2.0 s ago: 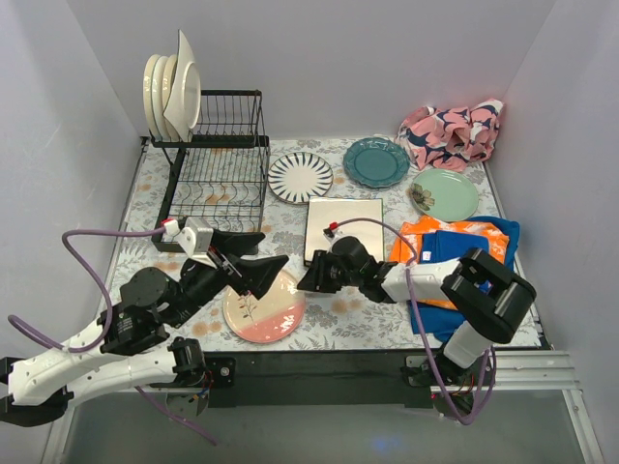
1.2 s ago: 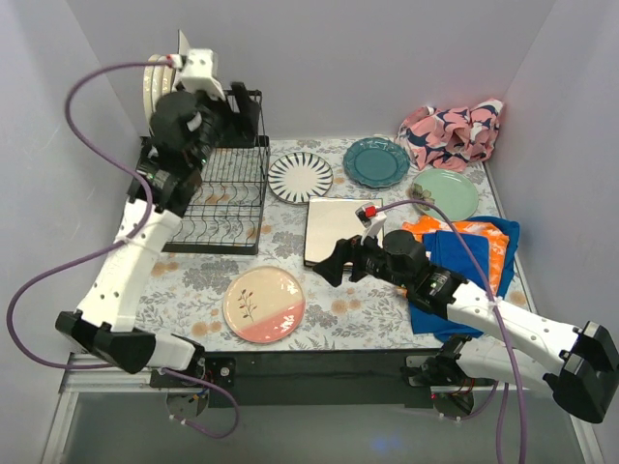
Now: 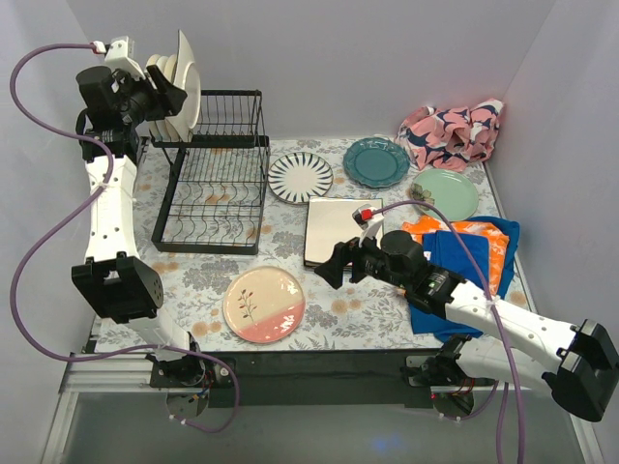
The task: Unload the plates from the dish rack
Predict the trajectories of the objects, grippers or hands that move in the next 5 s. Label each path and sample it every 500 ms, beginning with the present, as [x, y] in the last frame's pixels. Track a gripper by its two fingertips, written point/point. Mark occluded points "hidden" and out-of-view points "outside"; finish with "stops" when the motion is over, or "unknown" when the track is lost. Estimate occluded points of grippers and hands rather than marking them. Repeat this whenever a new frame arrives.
square white plate with dark rim: [183, 88] [183, 88] [184, 87] [185, 87] [187, 87] [187, 86] [189, 83] [200, 82] [203, 94] [209, 97] [222, 97]
robot's left gripper: [169, 95]/[185, 92] [176, 93]/[189, 93] [182, 97]/[191, 97] [184, 96]/[188, 96] [186, 96]/[191, 97] [186, 96]/[191, 96] [187, 90]/[191, 91] [196, 79]/[201, 80] [209, 79]/[214, 80] [220, 73]/[223, 75] [242, 80]/[245, 82]

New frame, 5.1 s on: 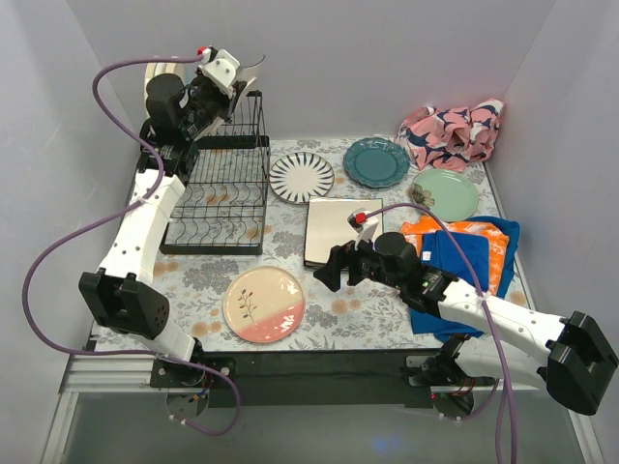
square white plate with dark rim: [225, 97] [237, 89] [251, 103] [290, 153] [309, 180] [321, 201] [334, 221] [336, 230] [338, 234] [343, 231] [350, 230]
robot's left gripper: [241, 78]/[245, 81] [254, 74]/[258, 77] [280, 108]/[283, 111] [330, 159]/[331, 162] [355, 205]/[356, 208] [366, 224]/[367, 226] [370, 236]/[370, 239] [372, 245]/[372, 248] [370, 247]/[376, 263] [368, 259]/[382, 285] [311, 225]/[334, 243]
robot's right gripper: [314, 273]/[336, 259] [315, 261]/[338, 251] [350, 216]/[370, 219] [378, 188]/[394, 197] [383, 180]/[396, 189] [375, 196]/[385, 206] [367, 206]/[374, 212] [368, 218]/[368, 218] [366, 226]/[366, 226] [373, 219]/[373, 219] [378, 221]/[378, 221]

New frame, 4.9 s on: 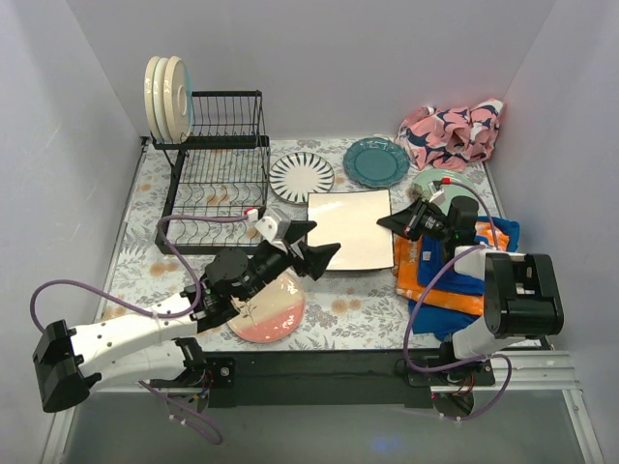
robot's left gripper: [316, 223]/[339, 242] [285, 235]/[309, 250] [280, 235]/[305, 250] stops

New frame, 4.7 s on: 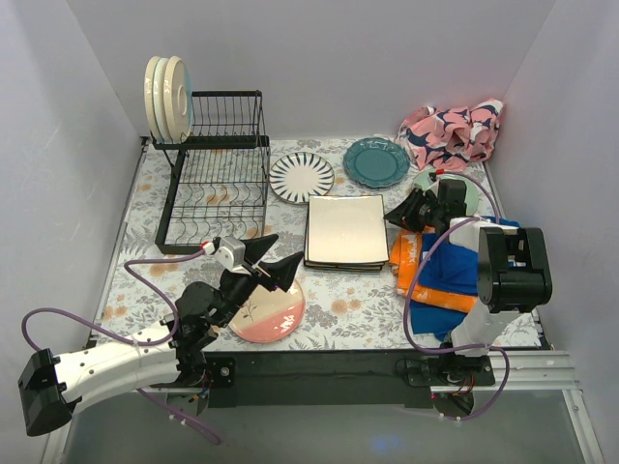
robot's left gripper: [278, 235]/[303, 251] [279, 235]/[303, 251] [280, 236]/[305, 252] [284, 238]/[307, 254] [324, 207]/[346, 220] [251, 109]/[275, 110] [160, 93]/[180, 88] [152, 99]/[169, 93] [165, 108]/[178, 103] [171, 101]/[183, 99] [173, 99]/[183, 97]
robot's right gripper: [386, 216]/[389, 219] [383, 224]/[385, 225] [384, 228]/[385, 228] [386, 223]/[389, 225] [363, 216]/[388, 219] [348, 238]/[373, 234] [346, 239]/[370, 233] [343, 241]/[367, 236] [341, 244]/[365, 238] stops

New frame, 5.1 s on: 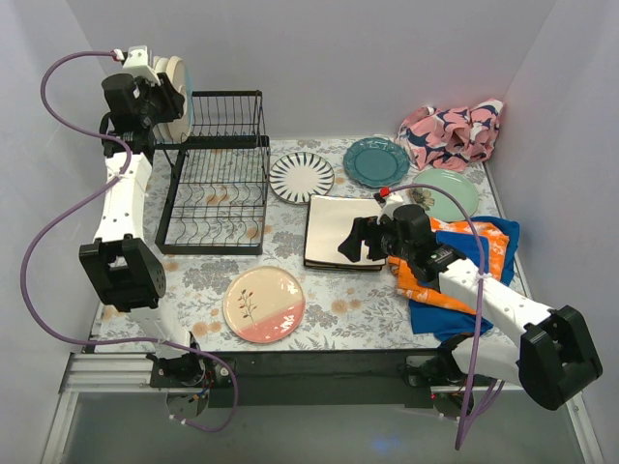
robot's left gripper: [173, 98]/[184, 97] [173, 98]/[179, 98] [173, 97]/[179, 97] [173, 96]/[179, 96] [173, 94]/[179, 94] [174, 92]/[180, 92] [174, 90]/[180, 90] [173, 89]/[180, 89] [173, 89]/[180, 89] [174, 77]/[180, 77] [188, 80]/[194, 82]

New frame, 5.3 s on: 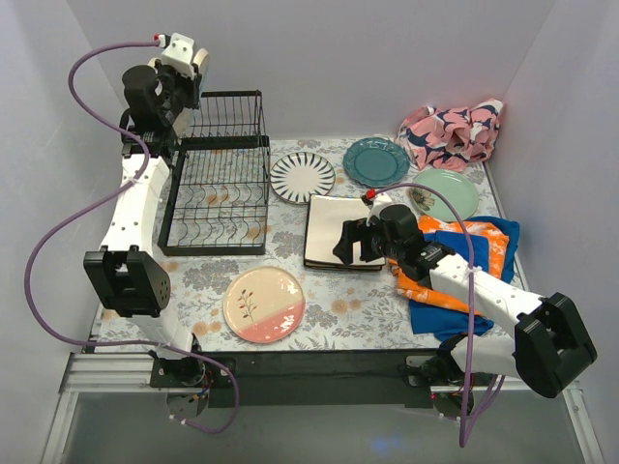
round blue and cream plate: [191, 93] [230, 99] [269, 147] [287, 192] [302, 232] [314, 248] [317, 255] [320, 256] [316, 250] [317, 234] [318, 221]
robot's left gripper: [196, 71]/[202, 74] [238, 82]/[244, 86] [292, 138]/[297, 143] [300, 197]/[304, 201] [328, 244]/[330, 247] [342, 260]/[342, 263] [344, 270]/[343, 273] [346, 272]/[345, 274] [343, 266]/[343, 269] [343, 257]/[349, 272] [336, 228]/[367, 255]
robot's right gripper: [334, 250]/[359, 243] [334, 250]/[360, 242] [337, 238]/[362, 233] [357, 212]/[381, 212] [349, 205]/[367, 202] [345, 231]/[362, 230] [344, 241]/[356, 242] [340, 245]/[352, 247] [344, 240]/[344, 241] [341, 234]/[342, 234] [347, 213]/[348, 213]

